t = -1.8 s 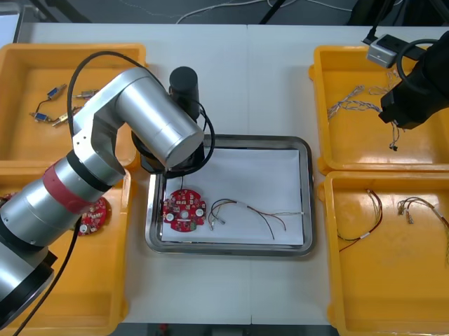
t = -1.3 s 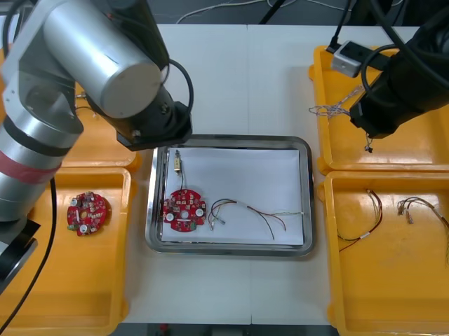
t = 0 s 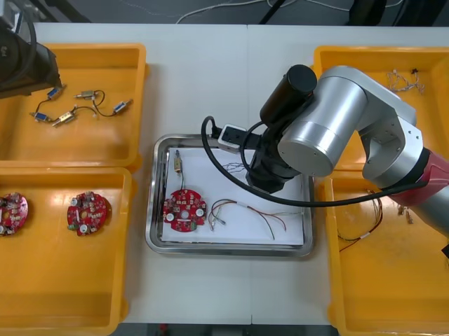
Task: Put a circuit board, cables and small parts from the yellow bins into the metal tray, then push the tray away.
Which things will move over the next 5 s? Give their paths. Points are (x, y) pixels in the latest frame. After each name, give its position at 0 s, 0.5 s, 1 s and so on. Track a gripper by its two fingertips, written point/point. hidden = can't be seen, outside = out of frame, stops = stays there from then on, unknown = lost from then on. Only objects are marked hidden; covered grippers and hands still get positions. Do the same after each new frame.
robot's left gripper: (58, 85)/(31, 91) (50, 95)/(24, 101) (40, 99)/(16, 107) (20, 102)/outside (30, 91)/(9, 103) (30, 96)/(11, 109) (38, 95)/(20, 109) (40, 105)/(24, 120) (50, 110)/(34, 123) (48, 113)/(34, 125) (45, 115)/(38, 121)
robot's right gripper: (257, 171)/(257, 170) (266, 173)/(267, 170) (264, 181)/(268, 161) (275, 173)/(280, 153) (284, 157)/(298, 140) (319, 138)/(340, 127) (354, 128)/(379, 125) (403, 147)/(431, 149) (427, 164)/outside (429, 187)/outside (428, 197)/outside

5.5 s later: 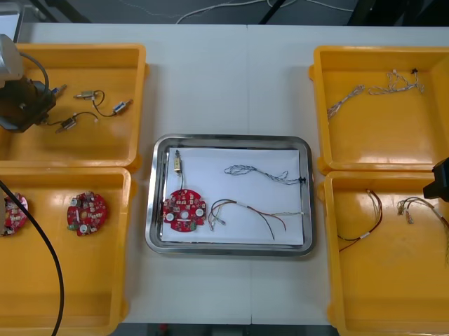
small blue solenoid with lead: (40, 120) (36, 115) (40, 104) (79, 116) (121, 131) (152, 157) (173, 168) (186, 169) (196, 167) stops
robot's left gripper: (44, 116)/(39, 121) (41, 113)/(35, 118) (40, 100)/(33, 105) (86, 111)/(78, 113) (130, 126)/(122, 128) (160, 150)/(152, 151) (184, 160)/(176, 161) (190, 167)/(182, 169) (200, 165)/(193, 166) (202, 158)/(195, 159) (201, 165)/(194, 166)

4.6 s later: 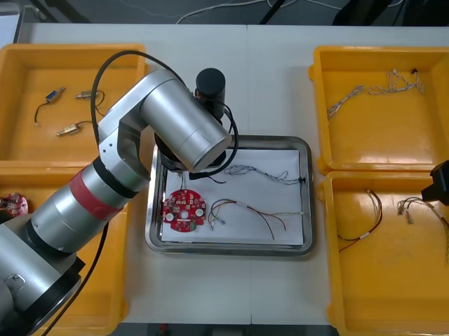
robot's left gripper: (202, 160)/(194, 161) (201, 165)/(194, 166) (200, 165)/(194, 166) (206, 165)/(185, 168) (201, 168)/(176, 170) (155, 145)/(129, 149) (83, 135)/(55, 135) (35, 146)/(5, 151) (27, 145)/outside (32, 147)/(3, 149) (31, 150)/(3, 152)
robot's right gripper: (424, 198)/outside (424, 198)/outside (424, 198)/outside (424, 198)/outside (414, 190)/(441, 191) (366, 198)/(389, 190) (324, 210)/(341, 193) (286, 218)/(294, 194) (256, 240)/(260, 214) (236, 259)/(239, 233) (237, 269)/(238, 244)

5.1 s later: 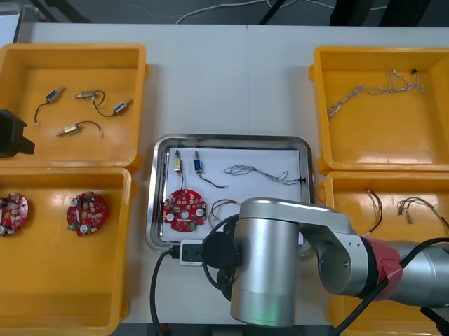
metal tray lined with white paper: (230, 195) (230, 196) (230, 197) (230, 191) (229, 174) (229, 157) (230, 136) (232, 114) (228, 95) (229, 81) (229, 76)
round red circuit board: (184, 210) (184, 211) (184, 211) (184, 205) (183, 190) (182, 174) (185, 153) (188, 131) (186, 112) (188, 97) (189, 91)
multicoloured wire harness: (249, 213) (249, 214) (249, 215) (249, 209) (248, 193) (247, 175) (248, 155) (249, 133) (245, 114) (246, 100) (246, 94)
twisted grey-white cable: (264, 174) (264, 175) (264, 176) (264, 171) (261, 156) (259, 140) (260, 121) (260, 101) (256, 83) (257, 69) (258, 64)
small blue solenoid with lead: (198, 166) (198, 166) (198, 167) (198, 162) (196, 148) (195, 133) (198, 115) (200, 95) (197, 77) (199, 62) (201, 57)
small brass solenoid with lead: (178, 165) (178, 165) (179, 166) (178, 160) (176, 147) (175, 133) (178, 115) (180, 94) (177, 76) (180, 61) (182, 56)
robot's right gripper: (235, 267)/(236, 242) (230, 263)/(232, 239) (230, 267)/(231, 245) (229, 256)/(229, 248) (227, 234)/(228, 227) (231, 211)/(231, 205) (231, 187)/(231, 182) (235, 159)/(235, 154) (231, 141)/(231, 136) (230, 124)/(230, 119) (228, 120)/(228, 115)

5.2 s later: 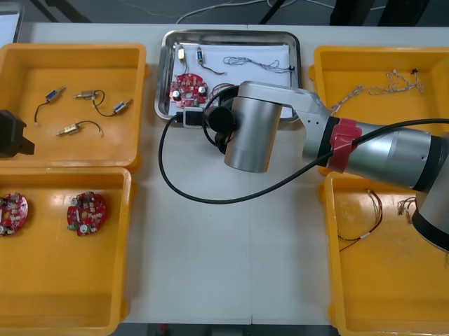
robot's right gripper: (227, 126)/(228, 109) (229, 137)/(229, 115) (244, 140)/(248, 116) (279, 146)/(289, 122) (323, 160)/(342, 140) (386, 170)/(409, 156) (440, 191)/outside (440, 203)/outside (434, 207)/outside stops

